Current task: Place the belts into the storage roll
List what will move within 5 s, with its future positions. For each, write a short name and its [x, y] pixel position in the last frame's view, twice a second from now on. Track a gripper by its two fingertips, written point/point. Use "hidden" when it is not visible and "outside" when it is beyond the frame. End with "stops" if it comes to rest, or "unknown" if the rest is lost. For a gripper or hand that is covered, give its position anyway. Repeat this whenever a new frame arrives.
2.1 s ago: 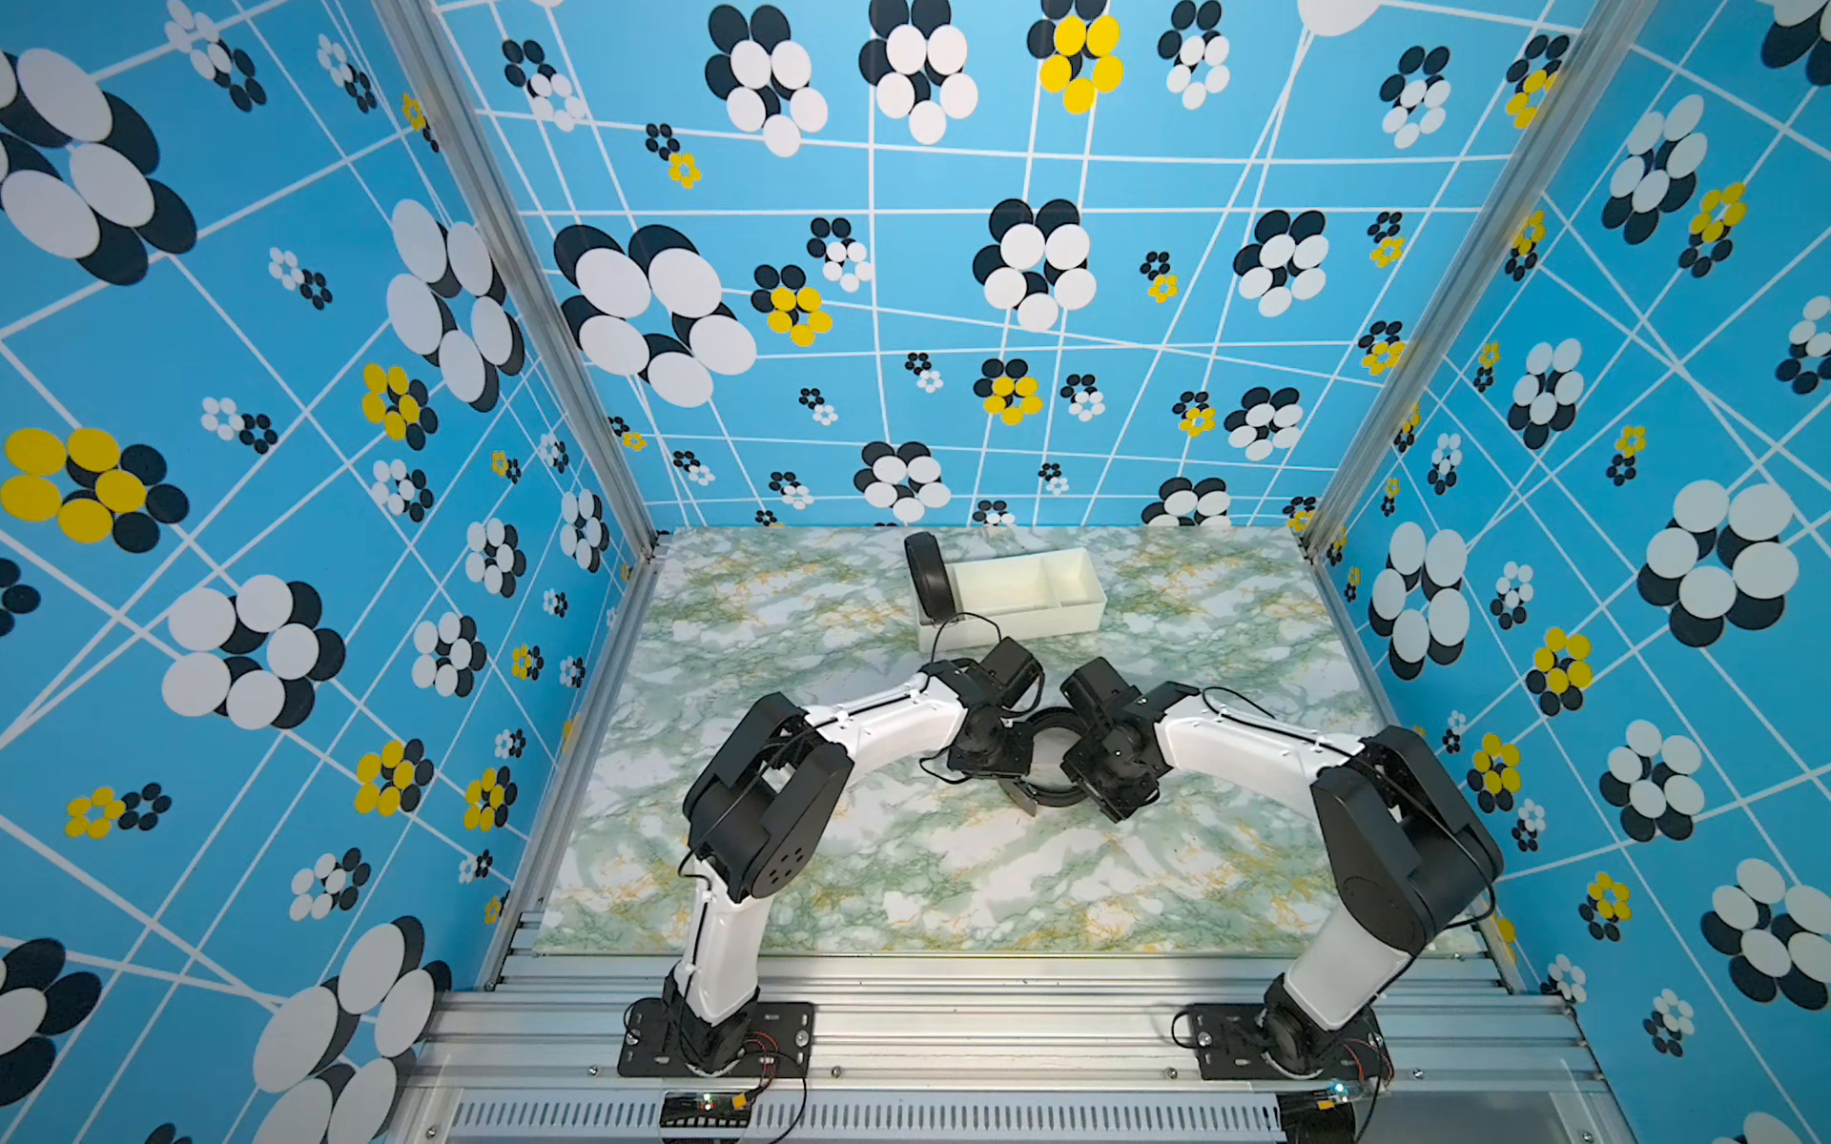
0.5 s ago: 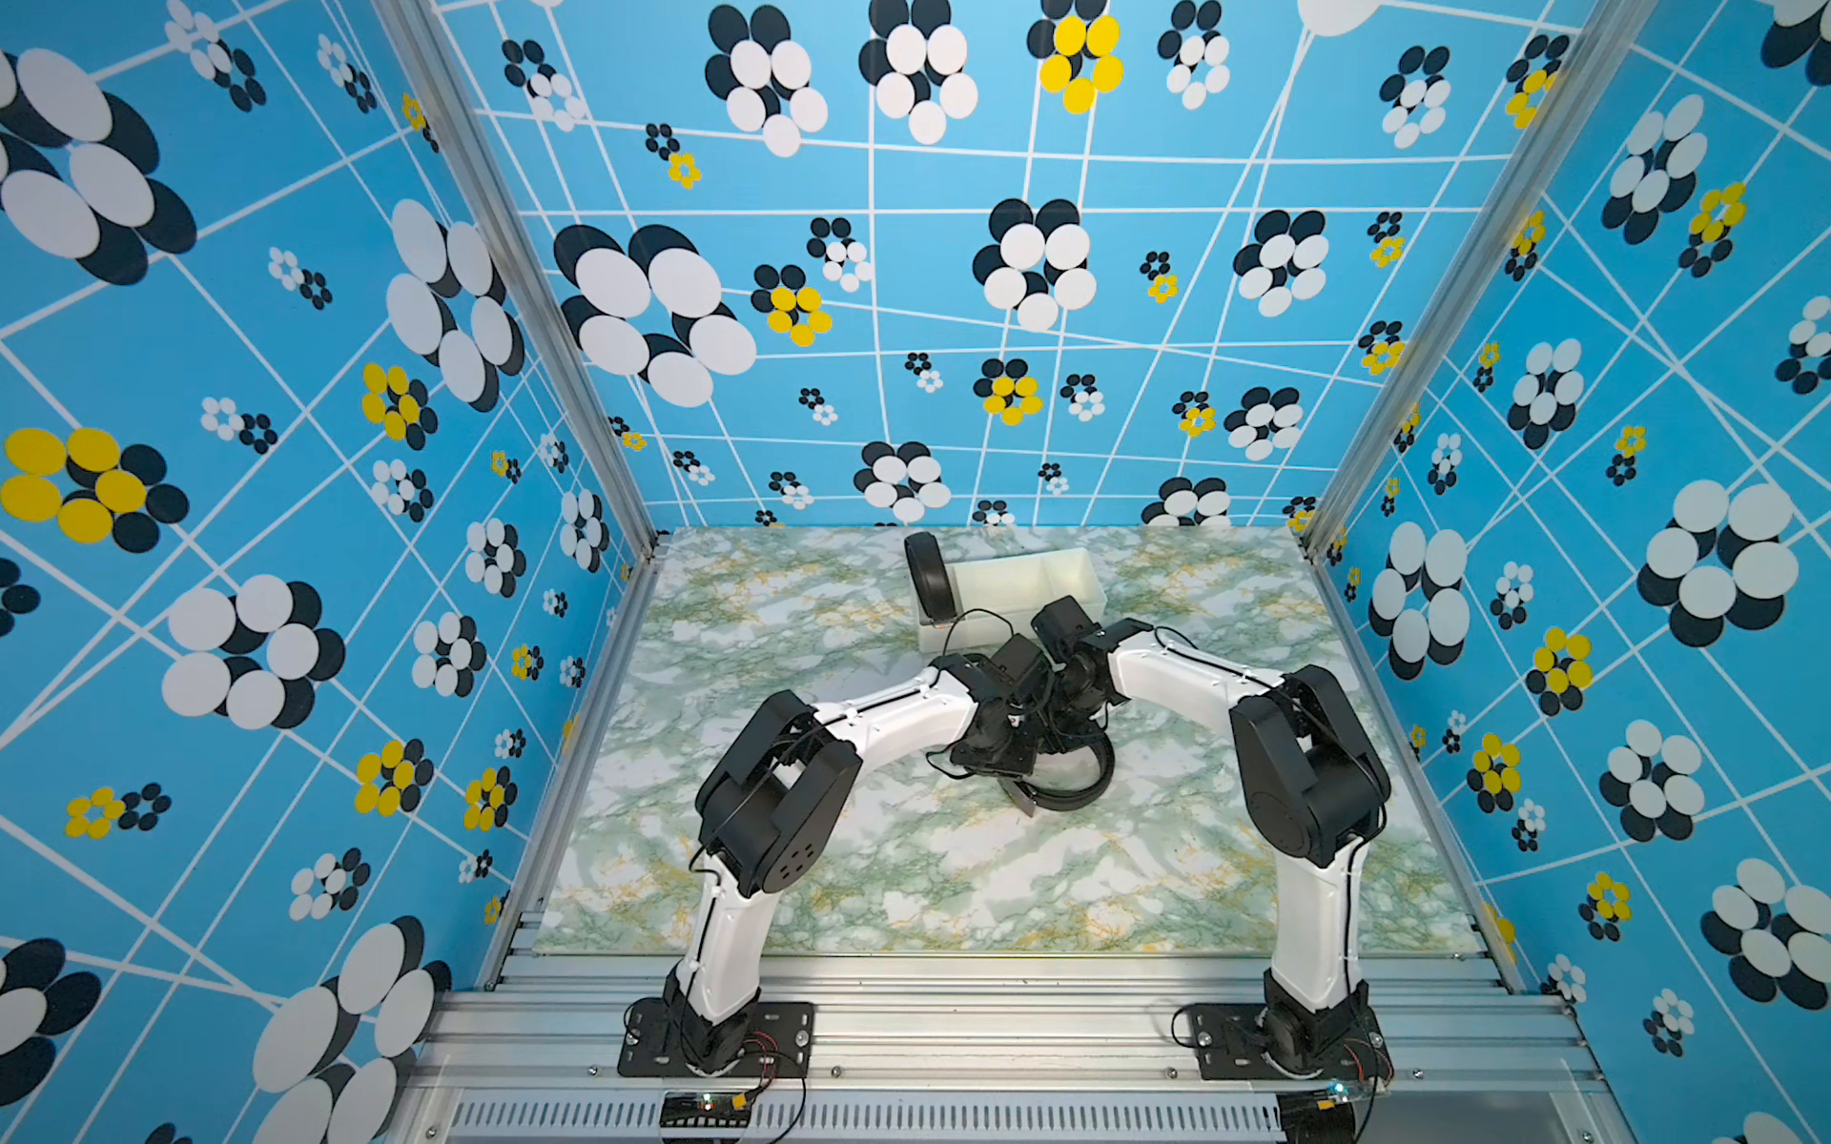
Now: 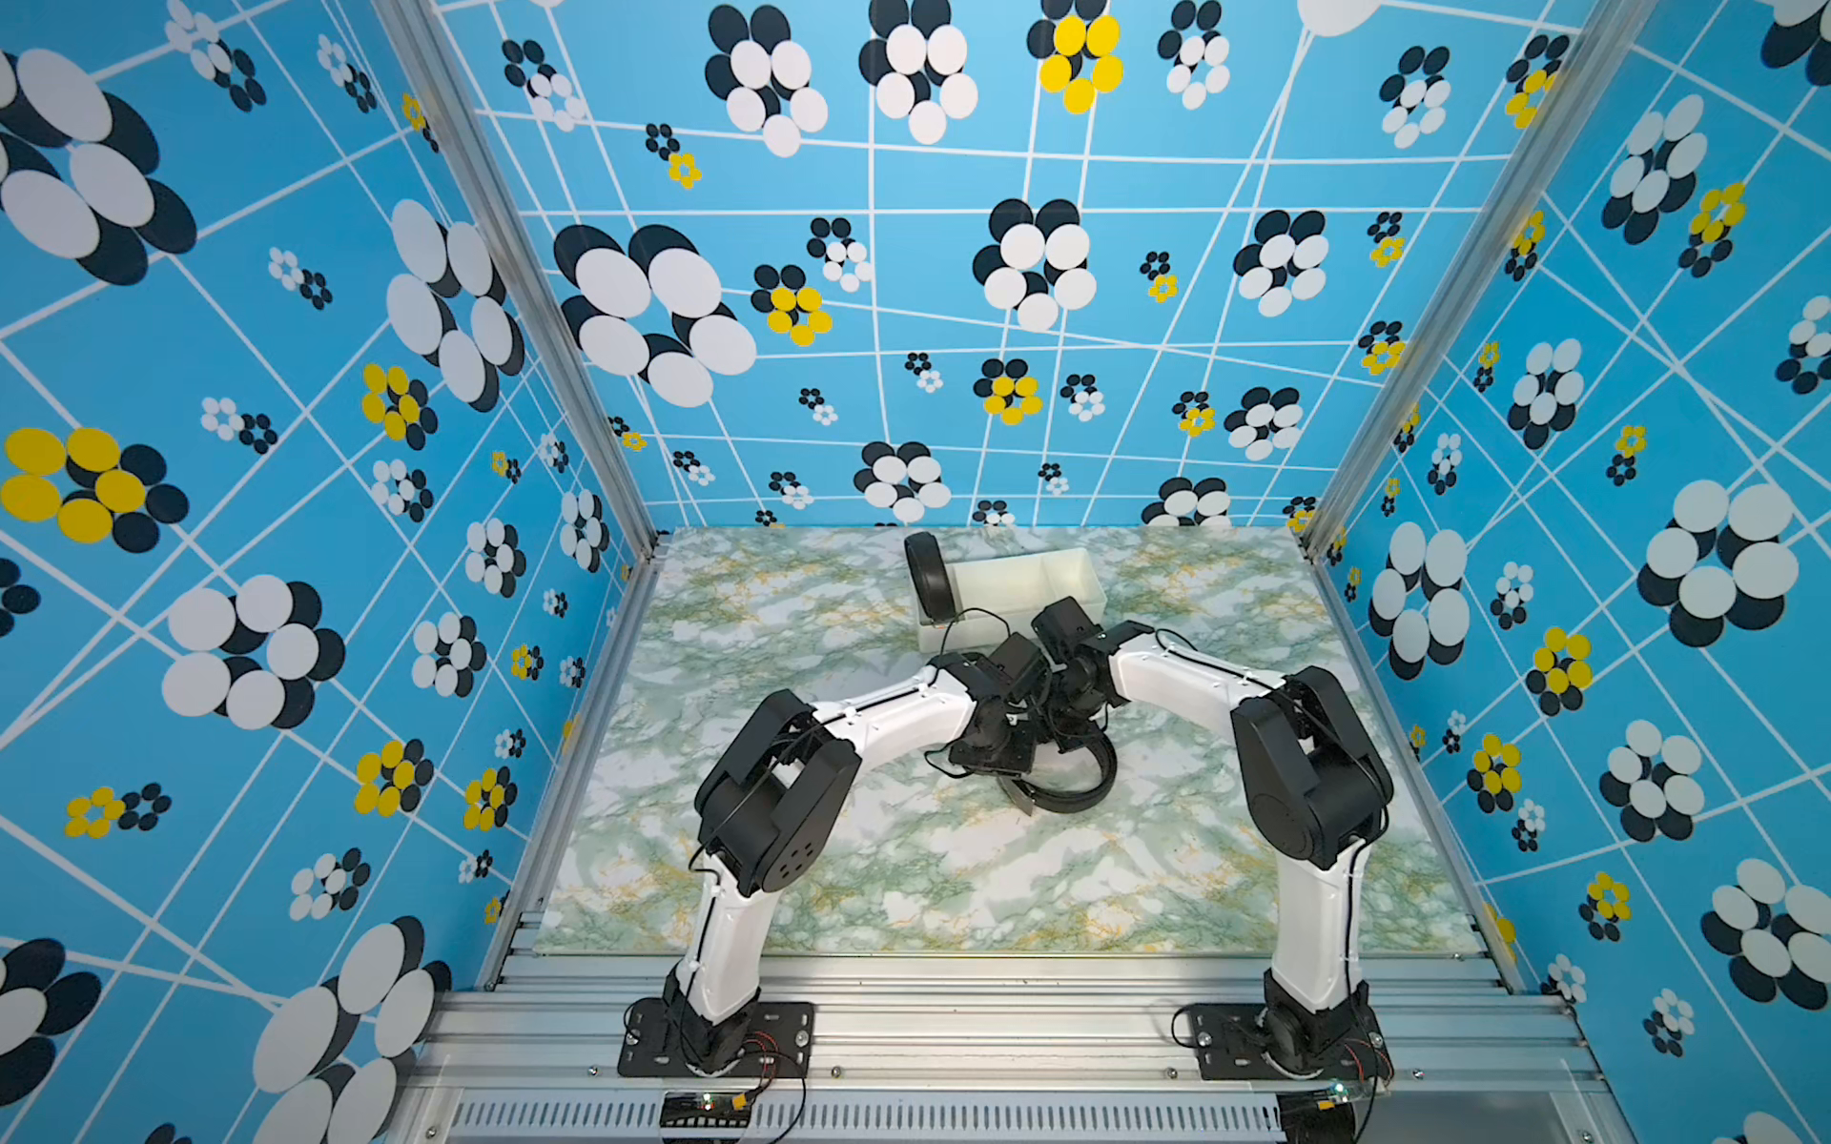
coiled black belt with buckle: [1067, 761] [1059, 758] [1054, 722] [1043, 665] [1031, 603] [1018, 541] [1056, 512] [1079, 521] [1070, 569] [1064, 595] [1052, 600]
robot's left gripper: [1002, 770]/[1019, 772] [997, 767]/[1021, 769] [979, 731]/[1008, 734] [902, 762]/[926, 758] [881, 768]/[900, 760] [875, 795]/[893, 787] [876, 820]/[893, 812] [887, 810]/[903, 803] [894, 806]/[909, 798] [893, 812]/[908, 804] [937, 680]/[951, 675]
robot's right gripper: [1032, 735]/[1035, 741] [1023, 725]/[1026, 730] [1021, 699]/[1026, 703] [993, 624]/[997, 627] [975, 538]/[977, 538] [990, 534]/[991, 533] [1043, 512]/[1044, 510] [1066, 522]/[1067, 519] [1057, 583]/[1058, 580] [1056, 616]/[1055, 613] [1047, 618]/[1047, 615]

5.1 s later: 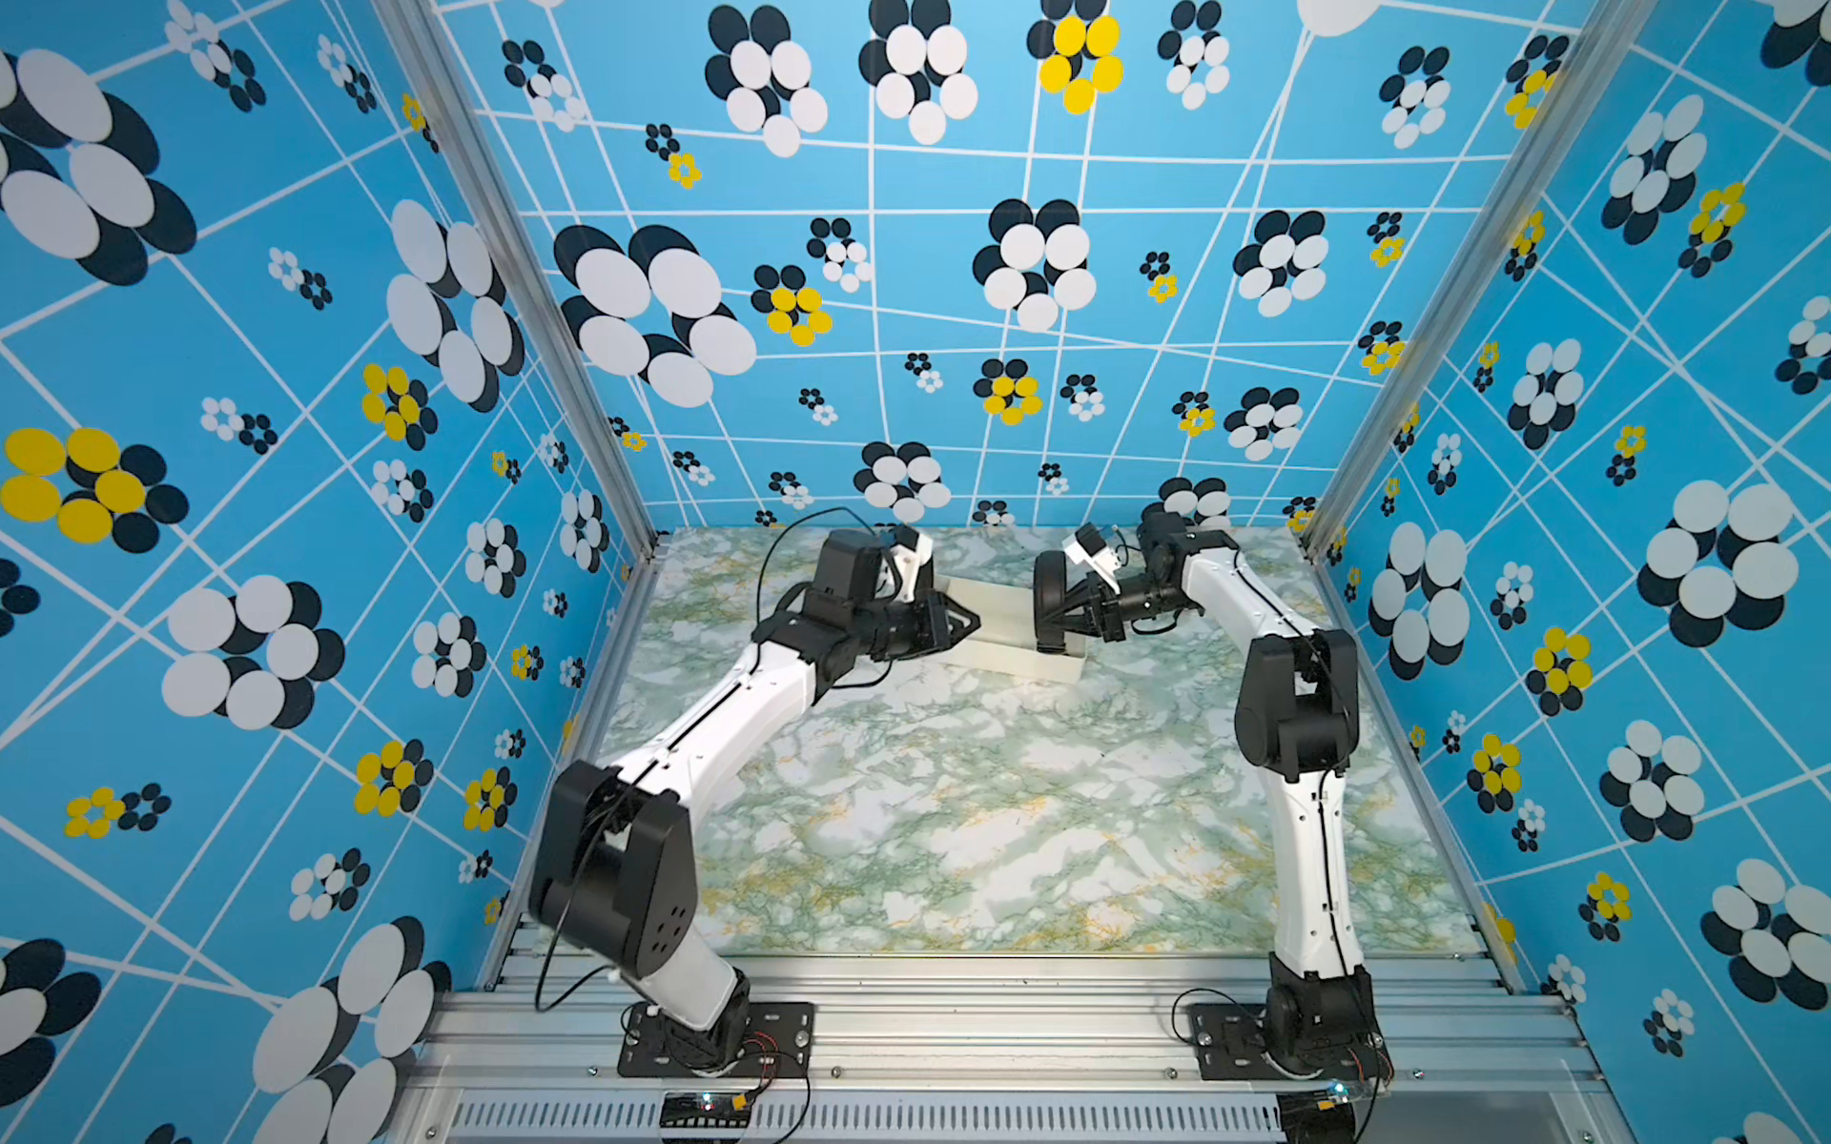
robot's left gripper: [965, 627]/[980, 622] [1040, 575]/[1057, 569] [1029, 581]/[1059, 573] [1037, 586]/[1072, 579] [1059, 589]/[1073, 587] [1060, 595]/[1072, 593] [1081, 596]/[1088, 595] [1080, 597]/[1089, 595] [1074, 604]/[1080, 602] [1047, 600]/[1054, 597] [1042, 601]/[1054, 595]
robot's right gripper: [1042, 620]/[1041, 617] [1047, 621]/[1046, 617] [1045, 623]/[1044, 620] [1046, 624]/[1045, 621] [1046, 625]/[1045, 622] [1051, 642]/[1042, 611] [1078, 638]/[1069, 609] [1087, 645]/[1072, 609] [1084, 650]/[1068, 616] [1069, 648]/[1052, 612] [1068, 646]/[1051, 611]

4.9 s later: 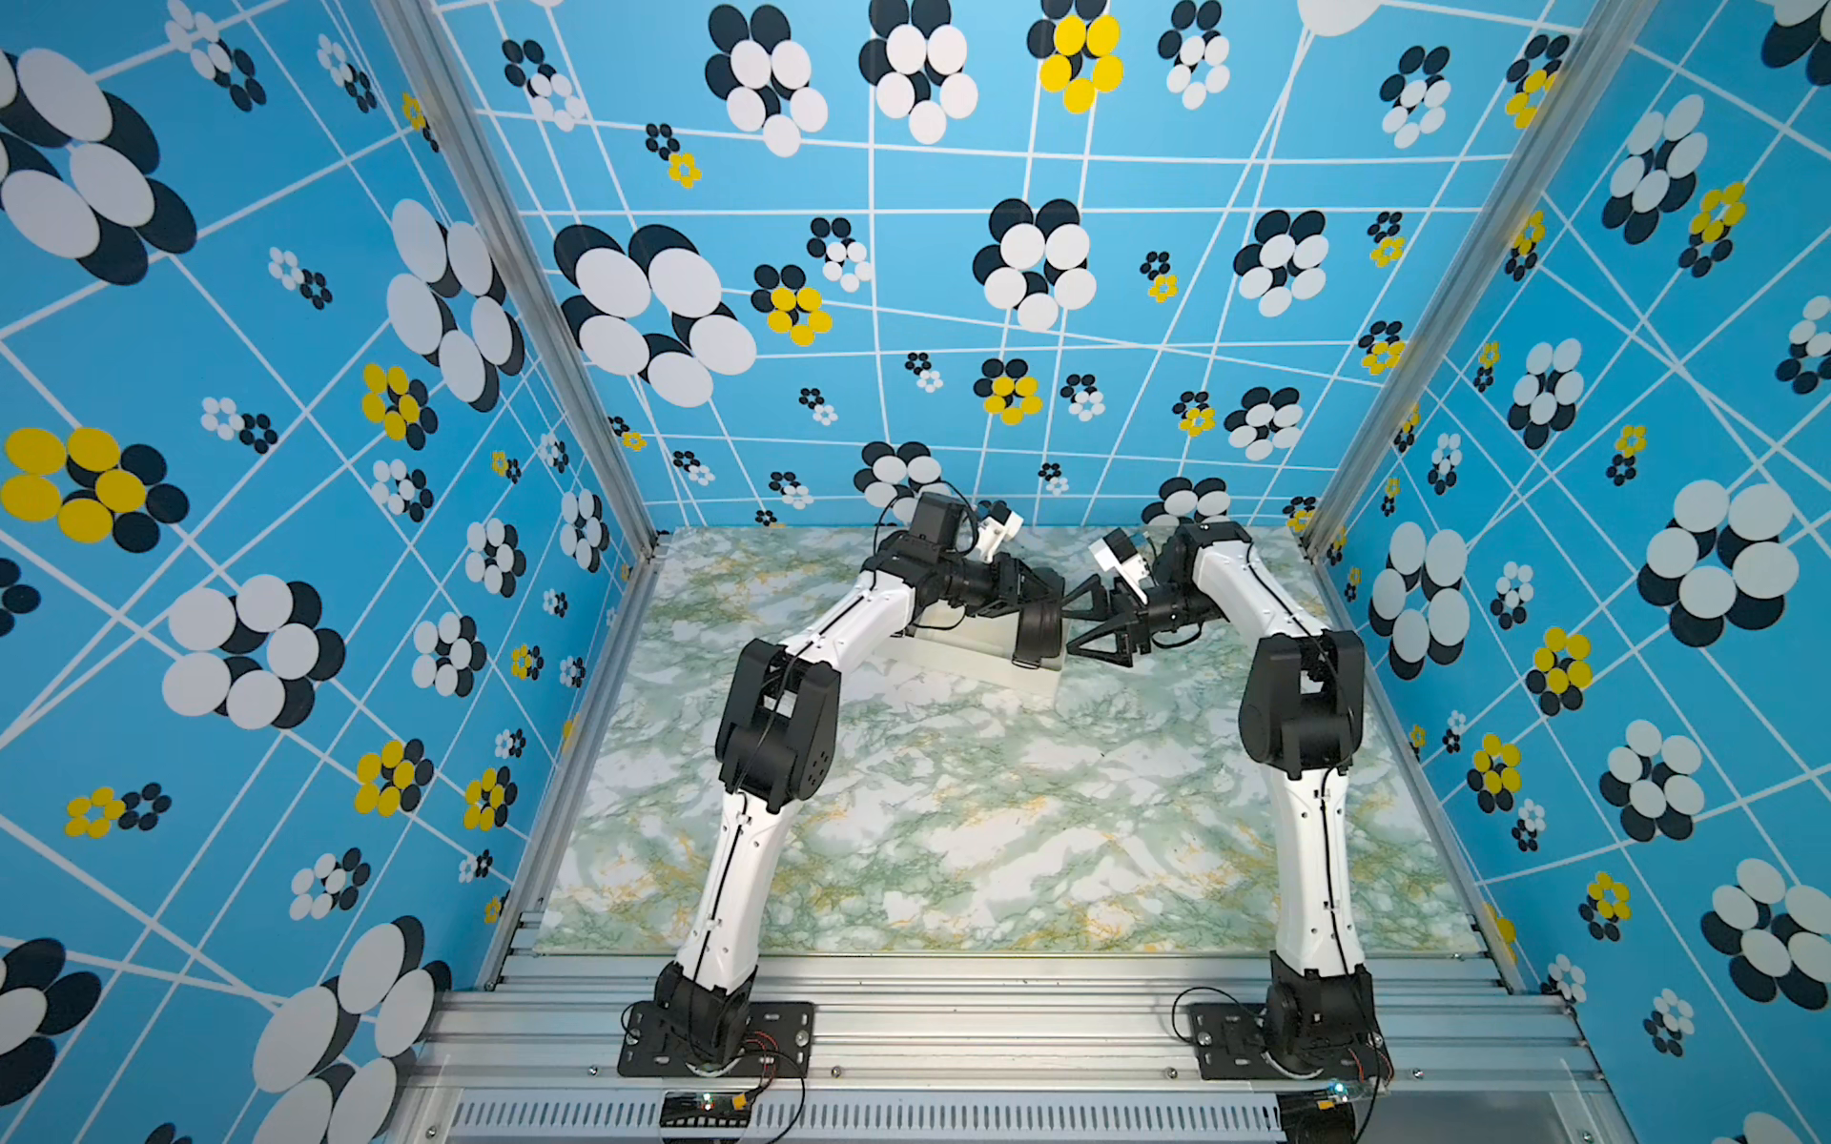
robot's left gripper: [1043, 601]/[1054, 596] [1042, 599]/[1056, 592] [1035, 599]/[1053, 589] [1019, 607]/[1059, 587] [1014, 588]/[1058, 570] [998, 559]/[1047, 554] [976, 574]/[1028, 570] [948, 536]/[1001, 530] [888, 604]/[945, 598] [847, 630]/[906, 621] [837, 628]/[896, 617]
robot's right gripper: [1068, 646]/[1051, 611] [1068, 645]/[1051, 611] [1095, 617]/[1080, 584] [1104, 605]/[1089, 571] [1112, 571]/[1099, 519] [1091, 595]/[1084, 528] [1006, 539]/[1020, 479] [1109, 444]/[1169, 462] [1009, 599]/[1079, 601] [1014, 618]/[1078, 619] [1027, 626]/[1049, 628]

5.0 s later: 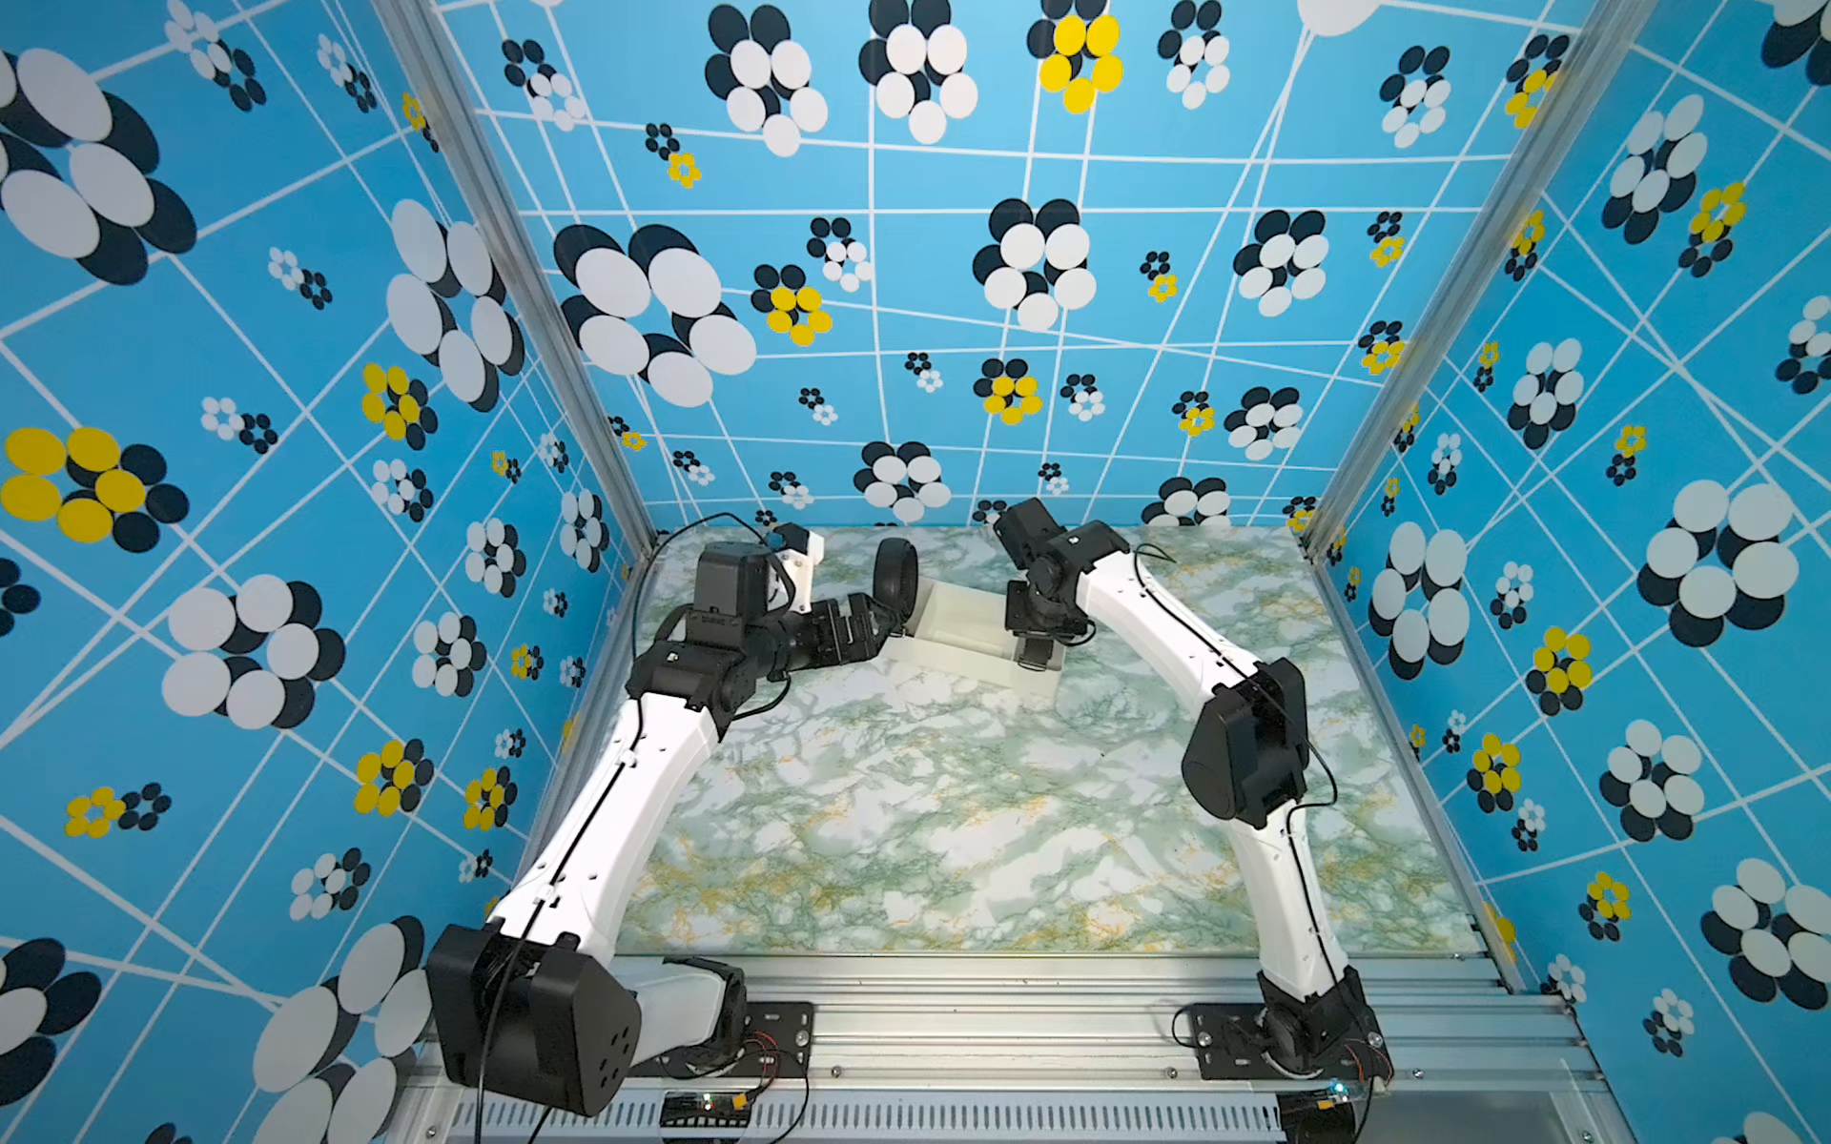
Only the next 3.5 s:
robot's left gripper: [837, 628]/[896, 617] [835, 641]/[894, 631] [804, 645]/[868, 632] [760, 682]/[828, 670] [723, 740]/[793, 731] [744, 706]/[807, 707] [742, 682]/[807, 684] [738, 680]/[804, 682]
robot's right gripper: [1027, 626]/[1049, 628] [1007, 613]/[1072, 618] [1035, 560]/[1106, 566] [1153, 641]/[1225, 647] [1156, 703]/[1222, 694] [1177, 694]/[1242, 690] [1185, 691]/[1250, 692] [1192, 689]/[1259, 693]

